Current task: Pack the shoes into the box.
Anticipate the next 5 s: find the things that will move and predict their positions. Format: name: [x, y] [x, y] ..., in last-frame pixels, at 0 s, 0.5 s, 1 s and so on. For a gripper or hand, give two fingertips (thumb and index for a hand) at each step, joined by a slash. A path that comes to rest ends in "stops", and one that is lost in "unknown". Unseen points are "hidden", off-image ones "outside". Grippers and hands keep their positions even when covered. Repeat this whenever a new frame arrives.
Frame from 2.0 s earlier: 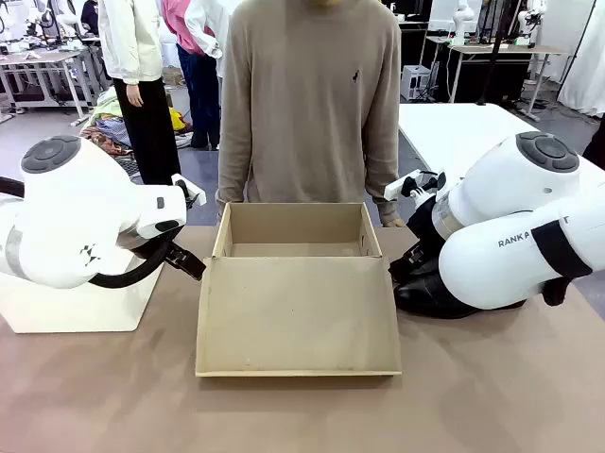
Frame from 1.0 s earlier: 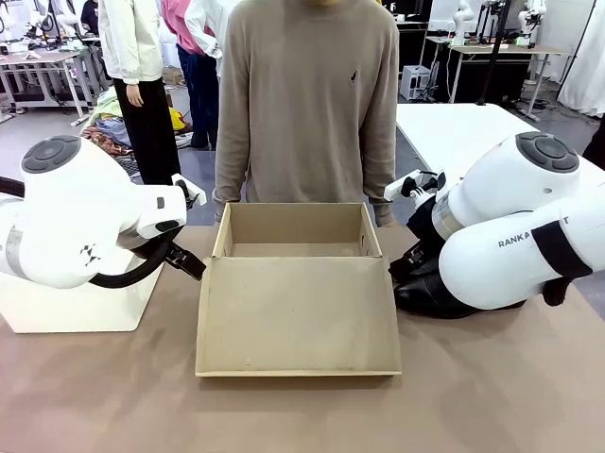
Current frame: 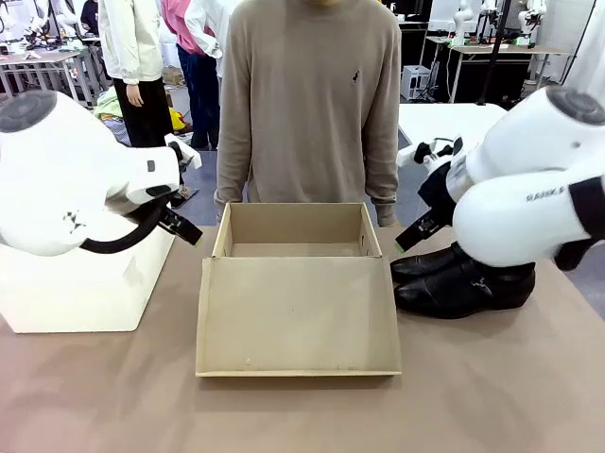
white tissue paper: [87, 233] [87, 233] [87, 233] [87, 233] [87, 233] [87, 233] [94, 218] [133, 162] [189, 135] [237, 188] [285, 241]
hand on the left: outside [223, 234]/[216, 241] [223, 233]/[216, 240] [221, 232]/[214, 239] [215, 190]/[209, 200] [148, 208]/[127, 221] [127, 181]/[111, 180] [180, 135]/[168, 134] [245, 108]/[238, 112] [256, 128]/[256, 133] [267, 149]/[274, 153]
hand on the right: [381, 233]/[389, 241] [381, 233]/[389, 241] [382, 233]/[389, 241] [382, 233]/[389, 241] [382, 232]/[390, 240] [386, 226]/[394, 235] [354, 206]/[361, 215] [286, 154]/[291, 169] [236, 118]/[240, 137] [249, 133]/[255, 149] [261, 149]/[270, 160]
robot's left gripper: [198, 241]/[166, 221] [187, 211]/[154, 189] [180, 191]/[151, 163] [173, 160]/[153, 131] [173, 139]/[151, 114] stops
robot's right gripper: [432, 228]/[400, 248] [445, 196]/[414, 217] [448, 176]/[422, 198] [452, 148]/[437, 171] [448, 141]/[435, 164] [452, 141]/[437, 165] [452, 141]/[438, 165] [472, 134]/[461, 161] [491, 133]/[494, 163] [494, 145]/[505, 170] [494, 141]/[505, 167]

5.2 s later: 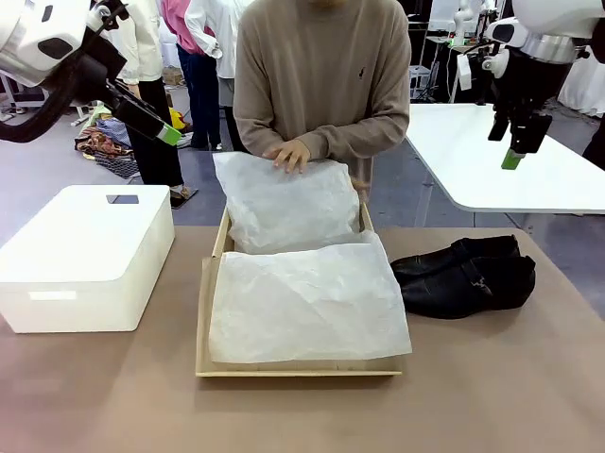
white tissue paper: [304, 262] [306, 269] [306, 275] [303, 286] [304, 285] [303, 283] [302, 282] [302, 285] stops
hand on the left: [271, 157]/[281, 161] [277, 174]/[269, 194] [296, 272]/[278, 293] [286, 295]/[278, 304] [284, 294]/[274, 307] [279, 291]/[260, 322] [270, 302]/[253, 334] [268, 261]/[258, 284] [267, 221]/[263, 235] [248, 181]/[243, 197] [250, 193]/[245, 204]
hand on the right: [266, 155]/[276, 165] [288, 178]/[283, 189] [290, 182]/[285, 192] [291, 202]/[287, 210] [276, 228]/[281, 239] [276, 247]/[285, 261] [307, 242]/[320, 256] [317, 230]/[325, 242] [328, 218]/[331, 228] [356, 186]/[368, 195] [374, 204]/[384, 212]
robot's right gripper: [495, 141]/[505, 167] [497, 146]/[503, 172] [490, 165]/[496, 190] [489, 177]/[497, 202] [488, 177]/[496, 201] [485, 192]/[492, 215] [485, 210]/[493, 233] [484, 219]/[491, 241] [482, 220]/[489, 241] [479, 228]/[486, 249] [476, 233]/[483, 254]

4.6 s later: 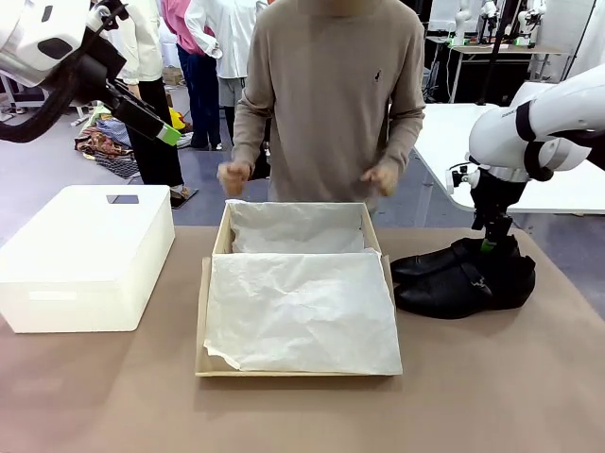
black leather shoe: [458, 261] [458, 261] [458, 261] [458, 260] [458, 257] [467, 230] [470, 200] [455, 193] [440, 193] [427, 193] [390, 192]
hand on the left: [243, 174]/[238, 191] [252, 197]/[246, 207] outside outside outside outside outside outside outside outside outside
hand on the right: [362, 178]/[377, 188] [378, 211]/[386, 217] outside outside outside outside outside outside outside outside outside
robot's right gripper: [478, 229]/[485, 250] [476, 233]/[483, 254] [477, 243]/[482, 258] [479, 252]/[481, 256] [481, 251]/[481, 252] [490, 224]/[490, 225] [499, 192]/[499, 193] [471, 184]/[472, 185] [466, 185]/[466, 186] [465, 186]/[466, 187] [421, 182]/[421, 183]

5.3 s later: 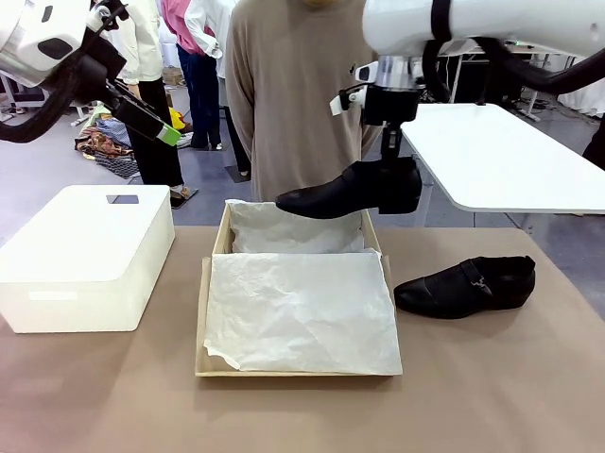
black leather shoe: [354, 191] [329, 205] [315, 214] [307, 222] [301, 229] [299, 237] [300, 242] [300, 245] stops
robot's right gripper: [389, 183]/[389, 184] [357, 201]/[357, 201] [346, 206]/[345, 207] [339, 214]/[339, 215] [331, 220]/[331, 221] [329, 231]/[329, 232] [330, 236]/[330, 237] [331, 229]/[329, 238] [337, 204]/[333, 221] [337, 199]/[333, 217] [341, 191]/[337, 209]

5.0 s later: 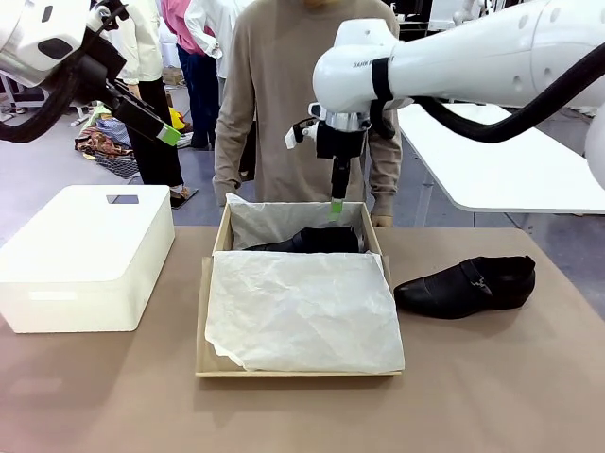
black leather shoe: [300, 249] [300, 249] [300, 249] [299, 241] [298, 233] [297, 231] [296, 235] [295, 237] stops
hand on the left: [233, 213]/[228, 222] [261, 185]/[257, 196] [296, 192]/[284, 199] [292, 206]/[280, 213] [288, 221]/[277, 227] [275, 211]/[265, 217] [254, 176]/[246, 183] [247, 190]/[254, 202] [240, 204]/[262, 221] [250, 211]/[265, 230] [264, 216]/[267, 237]
hand on the right: [372, 226]/[379, 234] [342, 183]/[348, 194] [321, 225]/[319, 239] [320, 227]/[323, 239] [318, 230]/[328, 240] [315, 235]/[331, 243] [315, 239]/[334, 245] [333, 222]/[348, 226] [351, 205]/[362, 208] [343, 212]/[355, 217] [329, 224]/[344, 234]
robot's right gripper: [341, 191]/[337, 209] [384, 161]/[388, 181] [448, 168]/[457, 191] [468, 183]/[477, 206] [468, 183]/[477, 206] [468, 183]/[477, 206] [477, 187]/[486, 210] [508, 203]/[519, 226] [507, 214]/[518, 239] [507, 214]/[518, 239] [504, 222]/[515, 247]

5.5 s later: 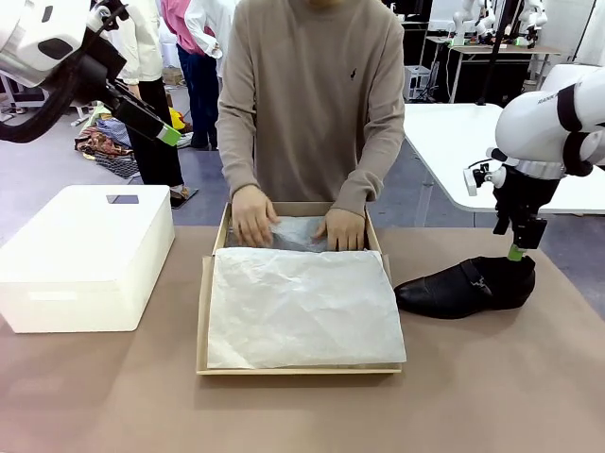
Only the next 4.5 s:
black leather shoe: [468, 288] [468, 288] [468, 288] [468, 288] [468, 288] [467, 287] [468, 277] [474, 237] [473, 208] [469, 207]
hand on the left: [278, 221]/[269, 243] [274, 179]/[269, 192] [256, 197]/[250, 205] [254, 205]/[248, 211] outside outside outside outside outside outside
hand on the right: [315, 237]/[332, 251] [354, 197]/[362, 210] [382, 223]/[388, 227] [377, 225]/[383, 229] outside outside outside outside outside outside
robot's right gripper: [500, 234]/[511, 258] [498, 240]/[509, 263] [492, 249]/[504, 272] [491, 252]/[503, 275] [490, 262]/[499, 279] [493, 271]/[496, 276] [497, 271]/[498, 273] [510, 227]/[510, 228] [508, 210]/[508, 210] [506, 210]/[505, 211]

